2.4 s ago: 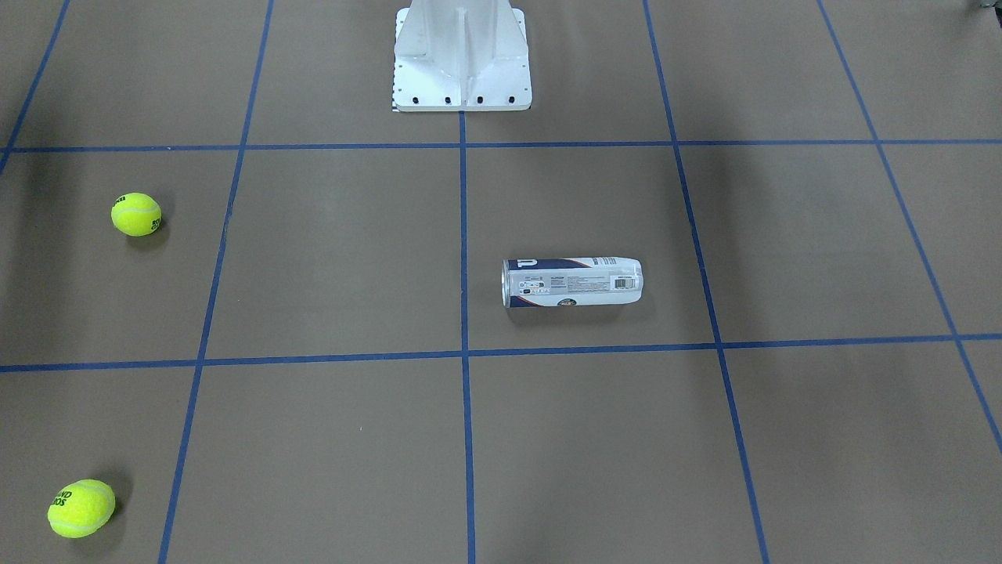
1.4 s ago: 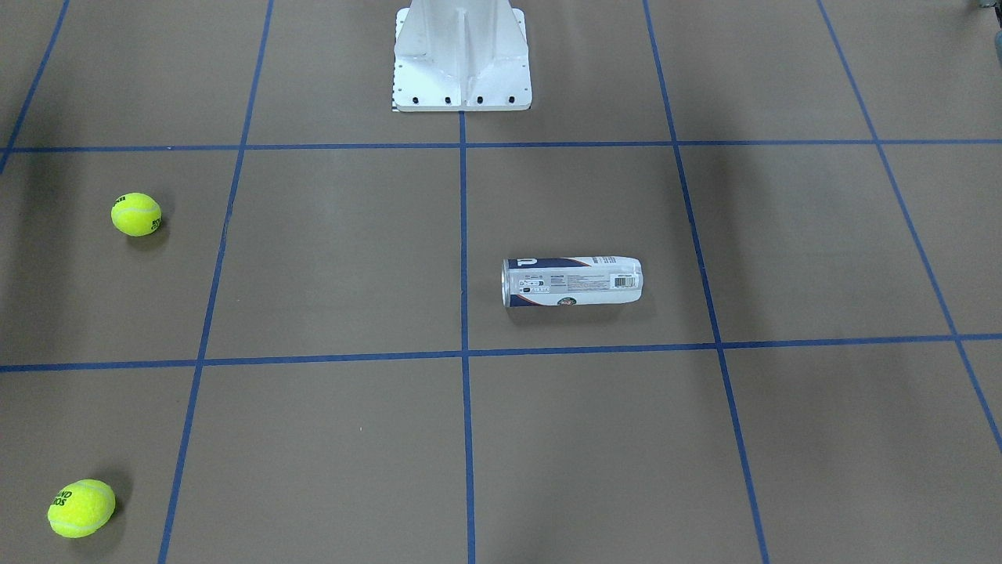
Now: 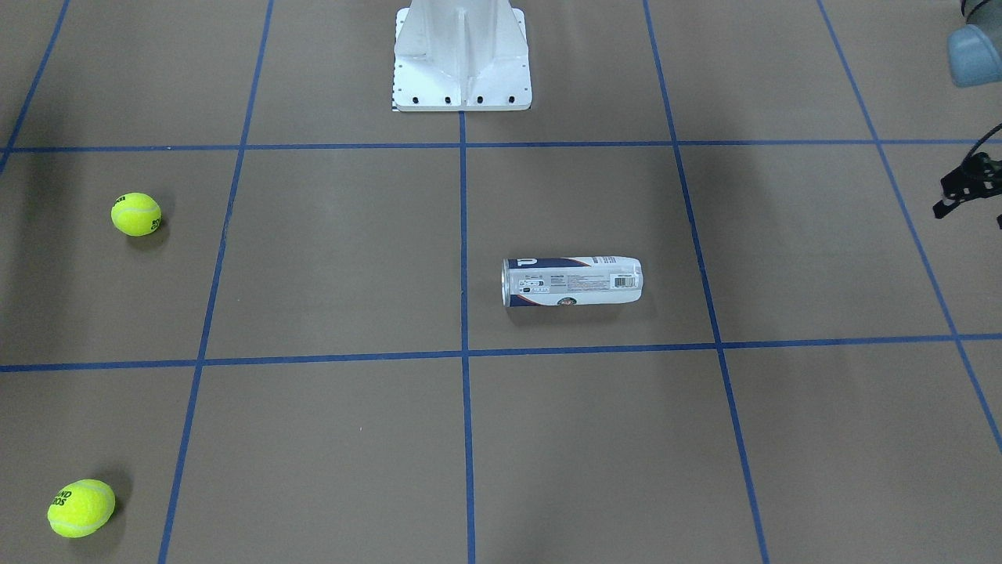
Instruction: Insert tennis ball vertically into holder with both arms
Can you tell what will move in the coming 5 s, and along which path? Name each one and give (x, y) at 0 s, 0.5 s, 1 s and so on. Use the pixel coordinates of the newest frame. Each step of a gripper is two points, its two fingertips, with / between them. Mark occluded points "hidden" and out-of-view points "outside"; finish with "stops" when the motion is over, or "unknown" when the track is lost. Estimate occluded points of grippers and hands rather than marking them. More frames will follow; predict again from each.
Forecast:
robot's left gripper: (985, 227)/(926, 215) (850, 244)/(794, 216) (698, 259)/(653, 218) (598, 264)/(567, 217) (532, 287)/(510, 239) (521, 291)/(508, 243) (511, 299)/(501, 252) (503, 299)/(499, 256) (503, 300)/(501, 257) (505, 305)/(504, 262) (508, 310)/(507, 267)

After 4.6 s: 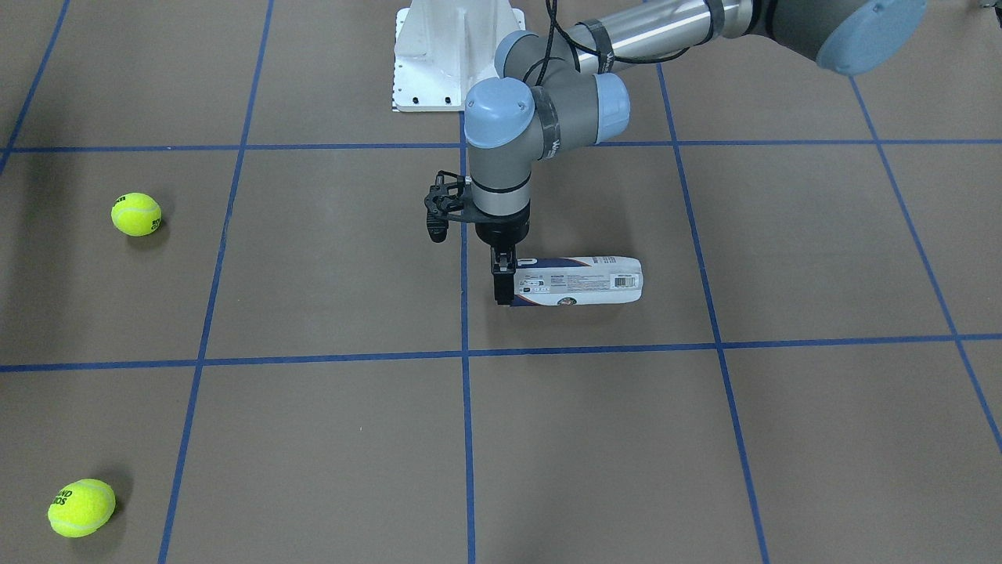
clear tennis ball can: (571, 282) (571, 282) (571, 282) (570, 281) (569, 279) (547, 267) (496, 240) (476, 237) (469, 233) stops
robot's left gripper: (505, 306)/(504, 263) (508, 310)/(507, 267) (509, 312)/(507, 269) (502, 317)/(501, 276) (504, 319)/(503, 282) (485, 301)/(480, 264) (445, 255)/(420, 216) (461, 245)/(425, 201) (463, 236)/(427, 191) stops
robot's right gripper: outside outside outside outside outside outside outside outside (94, 210)/(32, 220) (138, 203)/(80, 211) (155, 209)/(98, 215)

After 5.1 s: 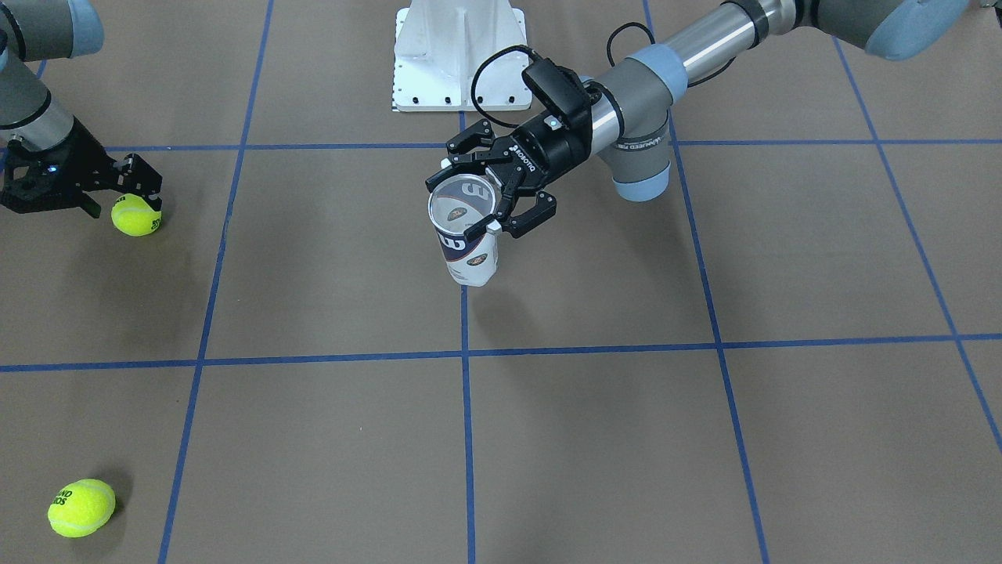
clear tennis ball can: (467, 230) (463, 227) (459, 224) (457, 223) (458, 225) (461, 228) (460, 222) (459, 221) (458, 219) stops
yellow tennis ball: (136, 215) (136, 215) (136, 215) (140, 215) (157, 218) (198, 226) (292, 206) (342, 186) (379, 176) (403, 171) (422, 166)
robot's left gripper: (463, 236)/(428, 191) (458, 233)/(423, 188) (455, 232)/(421, 187) (452, 228)/(418, 185) (462, 231)/(428, 189) (465, 234)/(430, 192) (462, 227)/(429, 185) (461, 226)/(429, 187) (455, 221)/(424, 181) (452, 216)/(420, 174) (452, 214)/(418, 169)
robot's right gripper: (156, 209)/(100, 216) (160, 218)/(105, 225) (164, 216)/(111, 223) (160, 218)/(120, 224) (180, 220)/(142, 227) (237, 228)/(198, 237) (324, 207)/(279, 214) (372, 187)/(325, 193) (411, 180)/(364, 187) (437, 176)/(389, 183) (451, 172)/(404, 179)

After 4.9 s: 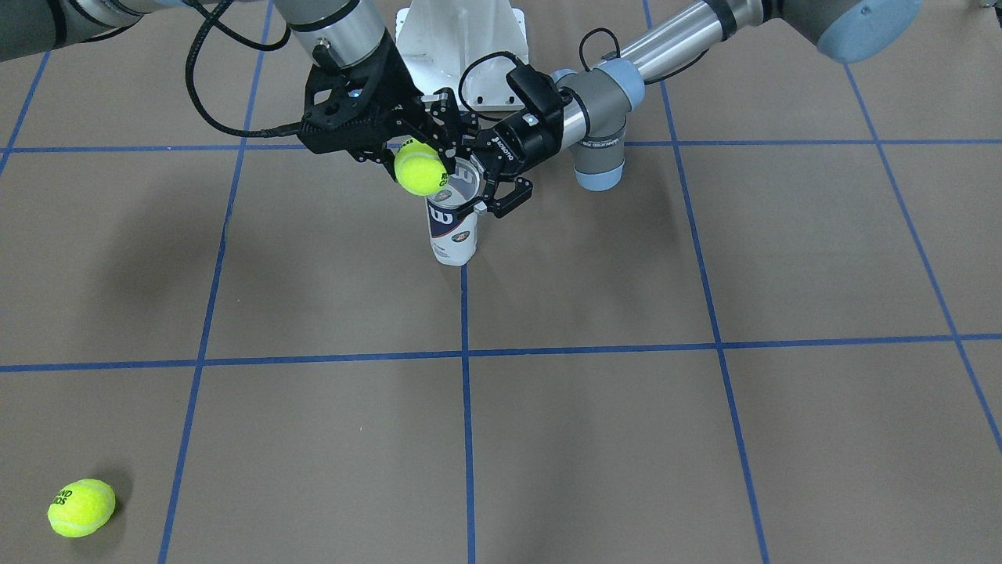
yellow tennis ball: (420, 168) (429, 164) (438, 160) (447, 201) (456, 243) stops
yellow tennis ball: (81, 508) (81, 508) (81, 508) (81, 508) (81, 508) (81, 508) (81, 508) (81, 508) (81, 508) (178, 401) (274, 294)
robot's right gripper: (448, 173)/(400, 180) (457, 169)/(410, 176) (464, 166)/(417, 173) (471, 158)/(407, 168) (392, 199)/(327, 201) (198, 372)/(127, 364) (97, 500)/(25, 488) (89, 524)/(19, 507) (108, 517)/(45, 503) (108, 514)/(60, 504) (218, 358)/(169, 348)

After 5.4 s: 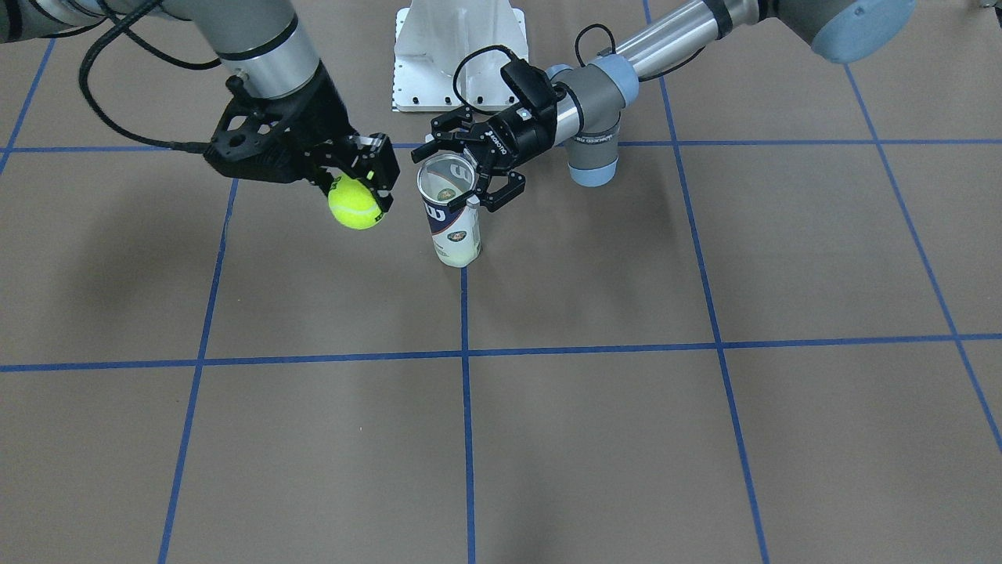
yellow tennis ball: (357, 202) (396, 181) (435, 160) (449, 204) (452, 213) stops
robot's left gripper: (445, 208)/(411, 161) (445, 207)/(411, 161) (444, 207)/(410, 160) (444, 206)/(410, 159) (456, 193)/(420, 143) (539, 162)/(499, 111) (694, 256)/(629, 215) (819, 372)/(738, 343) (943, 397)/(865, 388) outside/(969, 355) outside
robot's right gripper: (377, 214)/(332, 209) (443, 174)/(398, 171) (461, 167)/(416, 166) (469, 165)/(407, 163) (451, 174)/(388, 171) (336, 226)/(271, 218) (195, 272)/(127, 261) (96, 305)/(21, 293) (20, 324)/outside outside outside

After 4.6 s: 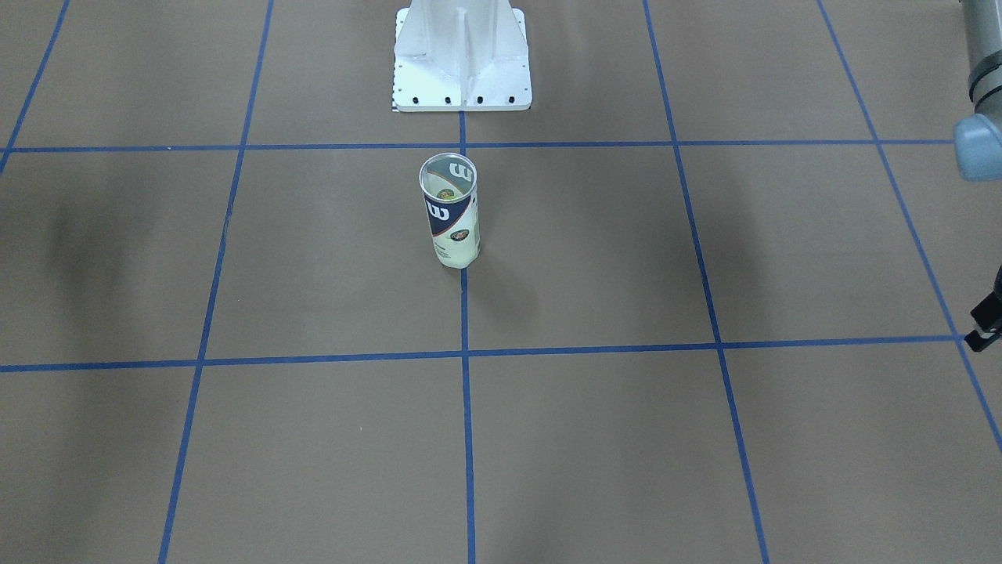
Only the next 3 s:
robot's left gripper: outside/(977, 349) outside outside/(989, 261) outside outside outside outside

